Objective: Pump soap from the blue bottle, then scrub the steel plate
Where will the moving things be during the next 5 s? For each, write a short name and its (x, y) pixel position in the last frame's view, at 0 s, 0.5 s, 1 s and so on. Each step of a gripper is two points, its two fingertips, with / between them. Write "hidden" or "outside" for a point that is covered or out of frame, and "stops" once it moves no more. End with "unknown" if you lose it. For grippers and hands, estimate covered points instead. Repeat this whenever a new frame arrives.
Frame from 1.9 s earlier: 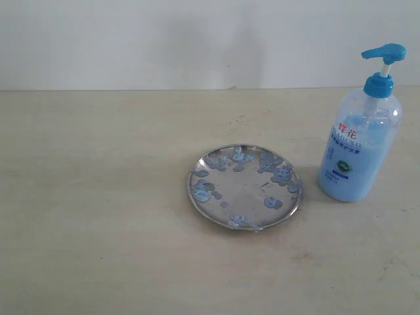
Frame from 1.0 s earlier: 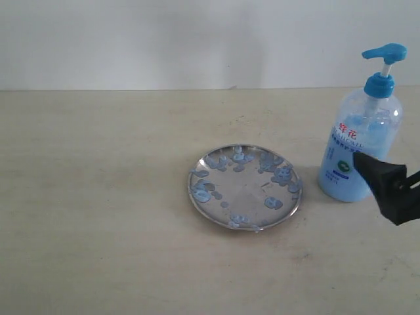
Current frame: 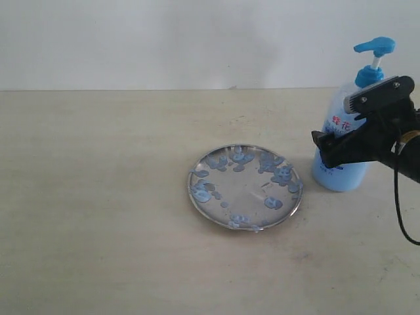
blue soap pump bottle: (352, 125) (349, 123) (349, 123) (342, 122) (338, 121) (336, 121) stops
robot's left gripper: outside outside outside outside outside (139, 70)/(141, 70) outside (354, 39)/(356, 40) (350, 36)/(353, 37) (358, 44)/(361, 45) (355, 95)/(357, 96)
robot's right gripper: (315, 133)/(368, 110) (318, 145)/(359, 129) (318, 145)/(359, 129) (317, 145)/(355, 121) (308, 147)/(344, 123) stops

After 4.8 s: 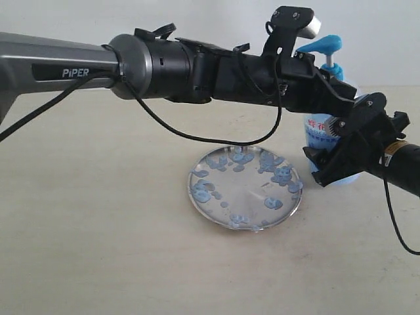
blue soap pump bottle: (333, 121) (333, 121) (333, 121) (333, 121) (337, 122) (338, 122) (339, 123) (338, 123) (338, 121) (342, 123) (342, 123)
robot's left gripper: (353, 95)/(355, 96) (377, 80)/(379, 81) (359, 13)/(361, 15) (336, 33)/(339, 35) (342, 42)/(345, 43) (345, 47)/(347, 49) (343, 63)/(346, 65) (339, 80)/(341, 82) (301, 1)/(304, 3) outside outside
robot's right gripper: (307, 148)/(341, 123) (307, 148)/(341, 122) (308, 147)/(342, 122) (308, 147)/(342, 122) (308, 147)/(343, 122) (309, 147)/(344, 123) (309, 147)/(344, 123) (308, 146)/(344, 123) (305, 143)/(346, 123) (320, 87)/(380, 67) outside

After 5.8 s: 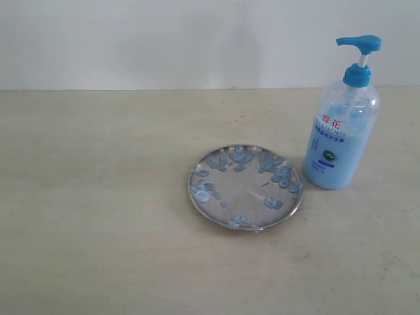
robot's left gripper: outside outside (233, 124)/(236, 124) (258, 181)/(260, 182) (229, 164)/(231, 164) (198, 157)/(200, 159) (248, 152)/(250, 153) (242, 152)/(244, 153) (262, 160)/(264, 161) (251, 48)/(253, 49) outside

